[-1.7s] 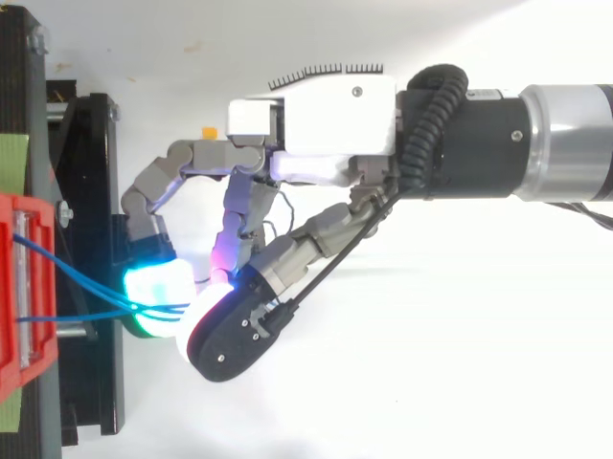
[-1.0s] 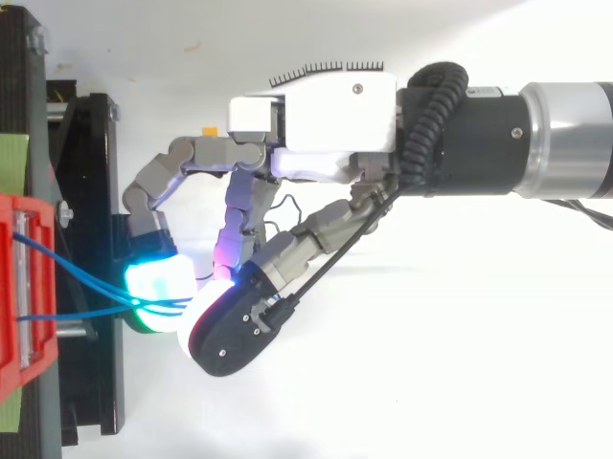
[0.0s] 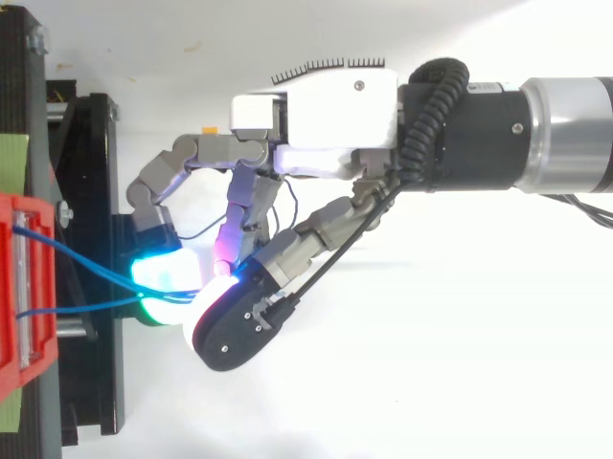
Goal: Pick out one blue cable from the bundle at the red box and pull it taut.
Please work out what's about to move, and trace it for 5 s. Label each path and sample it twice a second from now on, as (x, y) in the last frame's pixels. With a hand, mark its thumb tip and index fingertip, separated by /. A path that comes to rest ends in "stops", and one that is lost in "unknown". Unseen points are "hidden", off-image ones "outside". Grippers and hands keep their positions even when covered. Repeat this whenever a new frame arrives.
blue cable: (161, 295) (165, 293) (167, 292) (168, 292) (167, 292) (167, 290) (167, 290) (167, 291) (167, 295) (167, 287) (167, 280)
blue cable: (155, 293) (159, 287) (161, 283) (160, 281) (159, 281) (157, 283) (156, 288) (155, 294) (155, 299) (155, 286) (155, 282)
blue cable: (149, 296) (153, 288) (155, 284) (154, 284) (153, 284) (152, 286) (150, 292) (149, 297) (149, 301) (149, 290) (149, 286)
robot hand: (202, 355)/(172, 316) (213, 362)/(183, 316) (222, 367)/(189, 316) (221, 362)/(186, 315) (204, 345)/(177, 315) (181, 324)/(171, 315) (179, 328)/(166, 315) (187, 335)/(173, 315) (195, 342)/(166, 319) (200, 346)/(168, 318) (204, 351)/(168, 318)

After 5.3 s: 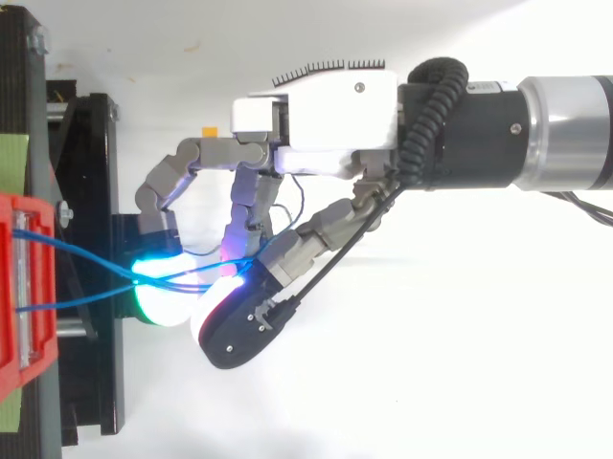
blue cable: (155, 280) (155, 280) (155, 279) (154, 279) (153, 275) (153, 284) (152, 294) (153, 302) (153, 298) (155, 300) (158, 313)
blue cable: (149, 283) (149, 282) (149, 282) (148, 281) (147, 277) (147, 286) (146, 296) (147, 304) (147, 300) (149, 302) (151, 315)
robot hand: (209, 355)/(169, 317) (198, 349)/(167, 317) (188, 344)/(166, 318) (190, 352)/(162, 324) (159, 303)/(162, 323) (158, 312)/(160, 323) (171, 330)/(162, 325) (179, 339)/(166, 326) (178, 331)/(164, 324) (182, 330)/(166, 322) (197, 349)/(173, 322)

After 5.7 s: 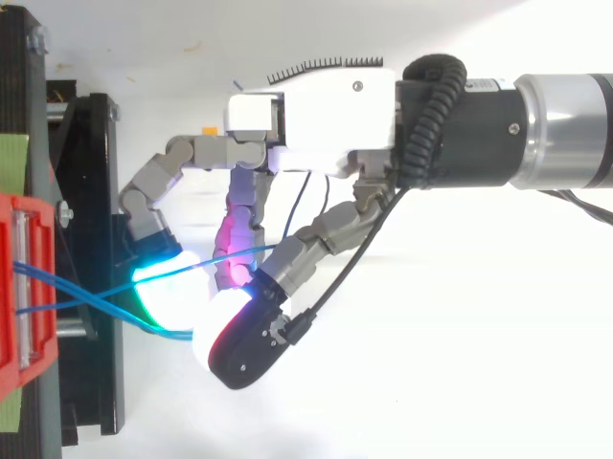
blue cable: (178, 272) (177, 275) (176, 279) (171, 280) (166, 281) (163, 283) (161, 294) (159, 305) (160, 306) (162, 307) (172, 310)
blue cable: (163, 332) (165, 337) (167, 341) (153, 371) (140, 400) (132, 416) (132, 414) (132, 414) (132, 414) (132, 413) (132, 407)
blue cable: (155, 333) (156, 348) (157, 362) (135, 394) (113, 425) (100, 443) stops
robot hand: (218, 374)/(184, 321) (222, 374)/(186, 325) (226, 375)/(189, 329) (197, 339)/(174, 330) (167, 303)/(160, 332) (151, 299)/(153, 331) (158, 320)/(154, 330) (166, 337)/(153, 334) (172, 340)/(154, 334) (178, 342)/(156, 333) (189, 342)/(170, 334)

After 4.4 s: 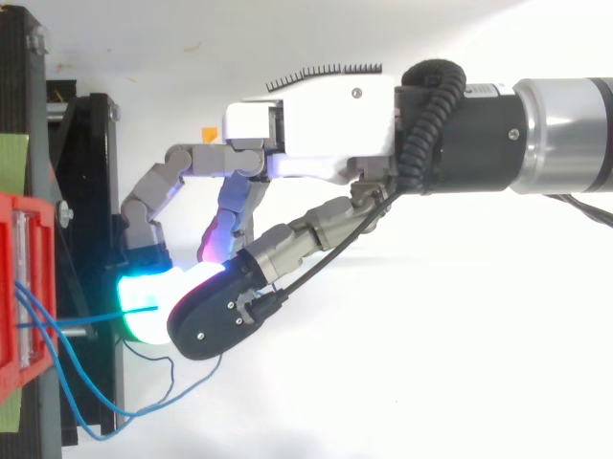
blue cable: (161, 307) (167, 306) (195, 325) (212, 308) (225, 291) (228, 273) (220, 277) stops
robot hand: (176, 342)/(154, 334) (183, 339)/(163, 331) (213, 356)/(196, 346) (234, 341)/(218, 335) (259, 320)/(243, 317) (277, 298)/(258, 296) (264, 308)/(239, 302) stops

